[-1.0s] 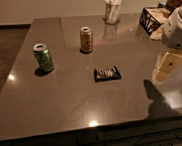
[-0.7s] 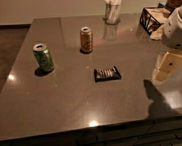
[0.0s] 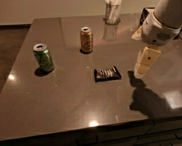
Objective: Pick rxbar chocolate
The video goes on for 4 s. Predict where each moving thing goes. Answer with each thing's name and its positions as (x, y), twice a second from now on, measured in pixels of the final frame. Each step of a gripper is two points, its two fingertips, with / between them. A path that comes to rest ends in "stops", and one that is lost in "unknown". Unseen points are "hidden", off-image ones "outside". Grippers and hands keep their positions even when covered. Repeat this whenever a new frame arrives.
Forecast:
black chocolate RXBAR: (107, 75) (107, 75) (107, 75) (107, 75) (107, 75) (108, 75) (110, 71) (113, 65) (116, 58)
robot gripper: (138, 76)/(133, 37) (130, 79)/(124, 42) (121, 82)/(115, 48) (115, 86)/(108, 53) (110, 85)/(104, 59) (108, 81)/(105, 67) (109, 76)/(107, 65) (112, 69)/(110, 59) (115, 62)/(112, 53)

